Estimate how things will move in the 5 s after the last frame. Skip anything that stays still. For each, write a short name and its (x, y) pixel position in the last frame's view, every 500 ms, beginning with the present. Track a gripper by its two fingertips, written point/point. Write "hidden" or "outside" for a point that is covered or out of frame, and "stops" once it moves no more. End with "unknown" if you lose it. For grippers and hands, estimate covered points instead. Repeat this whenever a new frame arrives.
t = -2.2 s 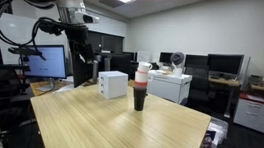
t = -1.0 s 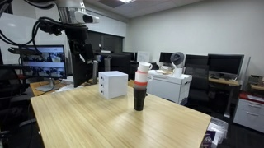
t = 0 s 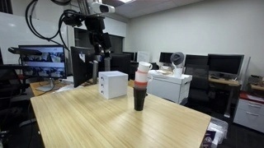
small white cup: (144, 68) (144, 68) (144, 68) (144, 68) (144, 68) (146, 68) (146, 67) (141, 58) (127, 58) (110, 63) (106, 76)
gripper: (107, 57)/(99, 54) (123, 52)/(114, 51) (136, 53)/(128, 52) (145, 61)/(136, 59) (149, 66)/(140, 64) (150, 68)/(143, 67) (150, 67)/(143, 66) (145, 54)/(138, 54) (134, 48)/(126, 48) (116, 61)/(108, 60) (112, 76)/(105, 74)

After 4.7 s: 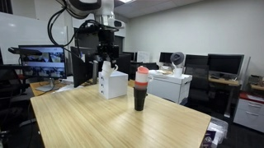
small white cup: (108, 69) (105, 81) (104, 88) (105, 88) (107, 94) (108, 98) (107, 103) stops
gripper: (113, 68)/(106, 66) (111, 83)/(104, 80) (108, 87)/(101, 84) (112, 83)/(104, 82) (114, 93)/(105, 93) (115, 94)/(105, 94) (117, 94)/(103, 94) (122, 80)/(109, 80) (125, 55)/(112, 56) (135, 51)/(123, 53) (144, 59)/(132, 60)

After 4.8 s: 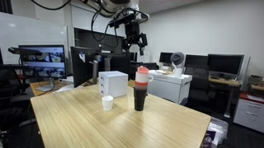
pink cup: (142, 73) (143, 73) (143, 73) (143, 73) (145, 72) (145, 67) (139, 55) (127, 61) (113, 68) (97, 80) (90, 86)
gripper: (141, 55)/(129, 57) (147, 65)/(134, 66) (151, 72)/(137, 72) (151, 71)/(140, 71) (152, 71)/(142, 71) (152, 63)/(142, 64) (147, 51)/(136, 52) (137, 52)/(125, 54) (122, 63)/(109, 64) (107, 77)/(93, 77) (98, 84)/(86, 82)

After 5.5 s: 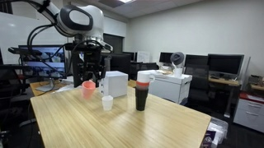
pink cup: (88, 90) (93, 92) (95, 96) (95, 99) stops
gripper: (96, 87)/(85, 86) (101, 90)/(90, 89) (102, 93)/(92, 92) (101, 96)/(92, 95) (103, 95)/(90, 94) (108, 87)/(95, 86) (121, 60)/(108, 60) (138, 56)/(125, 57) (146, 65)/(134, 65) (147, 71)/(137, 71) (148, 74)/(139, 73)

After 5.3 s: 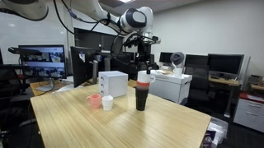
large white mug: (144, 79) (144, 79) (144, 79) (144, 79) (144, 79) (144, 77) (144, 71) (144, 63) (140, 55) (133, 53) (127, 59)
red cup: (142, 88) (142, 88) (142, 88) (143, 88) (143, 88) (143, 87) (144, 81) (143, 73) (139, 65) (132, 63) (126, 69)
gripper: (148, 74)/(139, 74) (148, 72)/(139, 71) (149, 72)/(140, 71) (149, 75)/(140, 74) (147, 80)/(139, 78) (147, 79)/(140, 78) (148, 70)/(140, 70) (147, 66)/(140, 65) (144, 55)/(136, 55) (137, 51)/(129, 51) (130, 59)/(121, 58)

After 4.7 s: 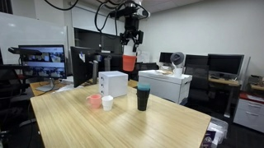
large white mug: (130, 53) (125, 62) (120, 72) (117, 80) (120, 84) (121, 87) (120, 89) stops
red cup: (129, 63) (124, 72) (119, 81) (117, 89) (119, 93) (120, 96) (120, 97) (119, 99) stops
gripper: (134, 52)/(126, 52) (128, 63)/(119, 62) (123, 74)/(114, 72) (121, 81)/(113, 80) (124, 84)/(116, 84) (125, 88)/(116, 87) (127, 87)/(115, 86) (127, 80)/(115, 80) (129, 65)/(116, 66) (128, 67)/(115, 67) (135, 67)/(123, 67)

